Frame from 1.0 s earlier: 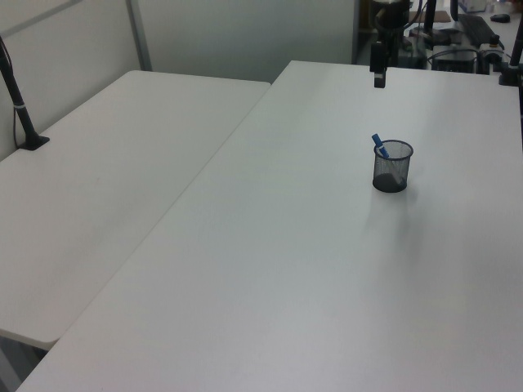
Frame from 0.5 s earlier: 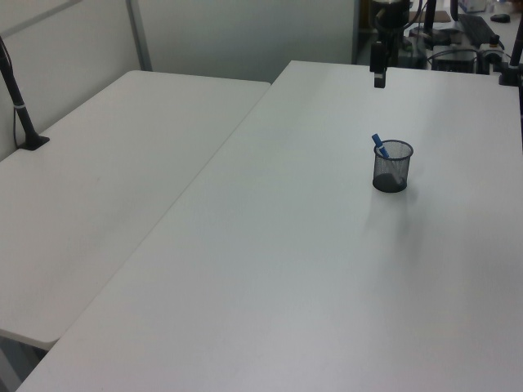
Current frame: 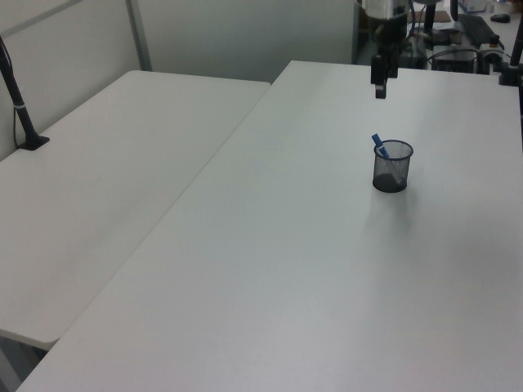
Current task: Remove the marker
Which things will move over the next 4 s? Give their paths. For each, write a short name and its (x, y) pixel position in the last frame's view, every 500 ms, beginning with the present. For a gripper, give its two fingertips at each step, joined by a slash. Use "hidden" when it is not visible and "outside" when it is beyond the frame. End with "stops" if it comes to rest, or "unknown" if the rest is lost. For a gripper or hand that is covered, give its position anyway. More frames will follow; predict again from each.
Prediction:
blue and white marker: (388, 159) (388, 159) (390, 154) (393, 139) (394, 139) (390, 158) (384, 188) (380, 210) (379, 215)
gripper: (392, 79)/(382, 98) (383, 117)/(379, 131) (378, 139)/(377, 144) (379, 129)/(378, 133) (386, 95)/(384, 99) (376, 123)/(373, 127) (360, 176)/(357, 180) (356, 172)/(346, 186) (366, 98)/(351, 116)

